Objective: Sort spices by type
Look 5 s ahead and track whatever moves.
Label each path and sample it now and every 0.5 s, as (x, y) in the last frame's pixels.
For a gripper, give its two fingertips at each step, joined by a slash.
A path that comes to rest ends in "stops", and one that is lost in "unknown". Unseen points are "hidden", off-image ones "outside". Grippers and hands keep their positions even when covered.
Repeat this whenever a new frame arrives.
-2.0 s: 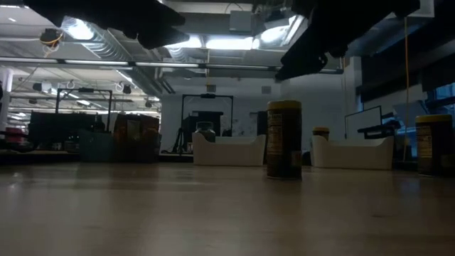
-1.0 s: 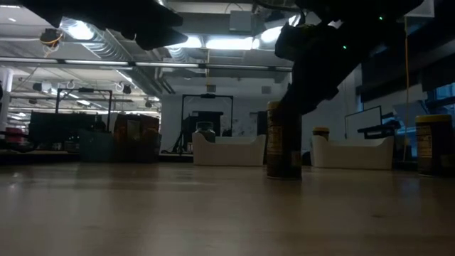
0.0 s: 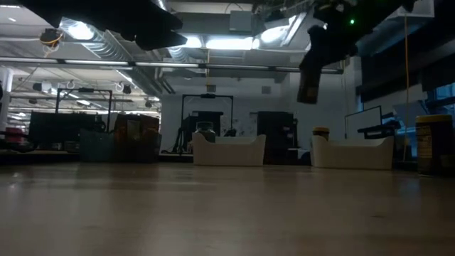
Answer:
dark spice jar with yellow lid: (310, 81) (331, 105) (332, 129) (330, 144) stops
robot's right gripper: (300, 68)/(309, 68) (319, 93)/(330, 91) (319, 113)/(331, 111) (315, 132)/(327, 131) (316, 128)/(330, 126) (341, 94)/(351, 94) (396, 90)/(404, 88) (423, 109)/(434, 104) (414, 112)/(428, 108) (411, 112)/(426, 108) (423, 122)/(438, 116)

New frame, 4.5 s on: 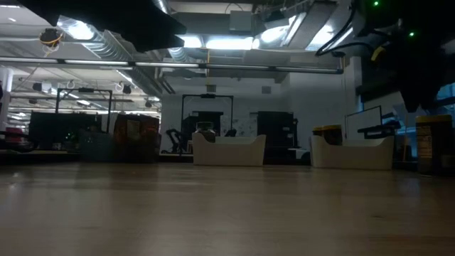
dark spice jar with yellow lid: (434, 145) (438, 145) (434, 145) (423, 144) (415, 142) (394, 121) (364, 99) (352, 113) (346, 135) (343, 144) (341, 145)
robot's right gripper: (411, 112)/(426, 108) (423, 122)/(438, 116) (429, 128)/(444, 122) (402, 131)/(417, 129) (404, 135)/(415, 133) (386, 106)/(396, 104) (358, 90)/(369, 88) (345, 105)/(357, 103) (337, 130)/(348, 127) (334, 139)/(345, 135) (332, 140)/(345, 136)

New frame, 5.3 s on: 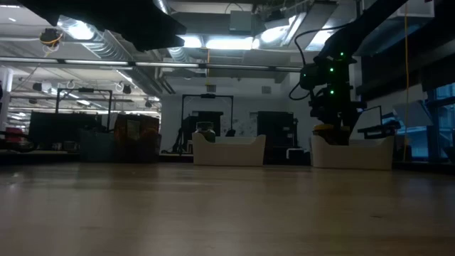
robot's right gripper: (334, 139)/(346, 135) (342, 116)/(355, 114) (330, 83)/(340, 89) (357, 74)/(360, 82) (404, 67)/(401, 74) (442, 74)/(430, 79) outside outside outside outside outside

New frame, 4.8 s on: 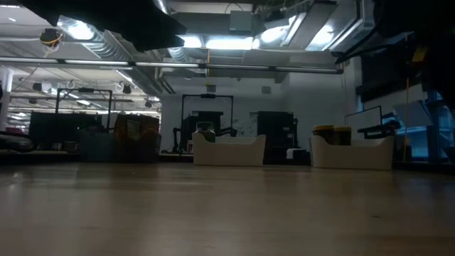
clear jar of green herbs: hidden (427, 133) (370, 123) (314, 113) (278, 94) (264, 104) (255, 122) (251, 131) (250, 139) stops
robot's right gripper: outside (441, 109)/(431, 110) (374, 105)/(372, 109) (322, 95)/(324, 100) (284, 76)/(290, 79) (257, 80)/(263, 81) (254, 106)/(261, 107) (253, 119)/(261, 120) (253, 126)/(260, 126) stops

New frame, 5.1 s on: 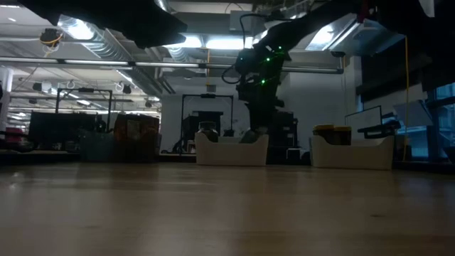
clear jar of green herbs: (251, 141) (254, 133) (257, 131) (259, 136) (260, 142) stops
robot's right gripper: (254, 128)/(261, 128) (257, 118)/(263, 118) (258, 115)/(264, 115) (261, 125)/(266, 124) (261, 128)/(266, 127) (257, 127)/(264, 127) (267, 87)/(274, 90) (293, 41)/(294, 49) outside/(326, 1) outside/(412, 1) outside

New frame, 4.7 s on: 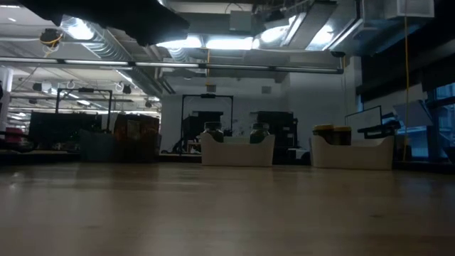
orange-brown spice pouch: hidden hidden hidden hidden hidden (450, 107) (411, 101) (346, 90) (282, 80) (269, 76) (262, 74)
robot's left gripper: (187, 35)/(189, 27) (187, 33)/(189, 22) (187, 33)/(190, 22) (187, 33)/(190, 22) (187, 33)/(190, 22) (187, 32)/(188, 20) (188, 30)/(187, 17) (214, 43)/(212, 28) (263, 61)/(265, 42) (282, 69)/(287, 49) (285, 59)/(286, 52)
robot's right gripper: outside outside outside outside outside outside (376, 58)/(376, 58) (312, 59)/(312, 59) (292, 51)/(292, 51) (276, 38)/(276, 39) (277, 39)/(277, 39)

